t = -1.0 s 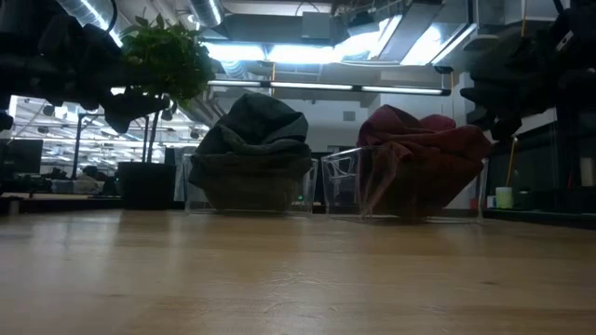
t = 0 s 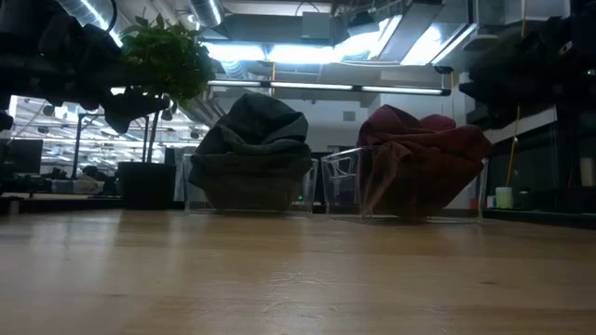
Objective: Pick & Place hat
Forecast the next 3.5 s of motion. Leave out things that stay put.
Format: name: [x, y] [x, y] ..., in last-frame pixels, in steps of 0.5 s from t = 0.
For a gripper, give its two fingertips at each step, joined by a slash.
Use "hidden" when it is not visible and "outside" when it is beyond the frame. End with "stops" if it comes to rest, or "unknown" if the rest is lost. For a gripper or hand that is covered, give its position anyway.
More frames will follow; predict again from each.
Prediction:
robot's right gripper: [469, 77]/[460, 88] [461, 105]/[455, 112] stops

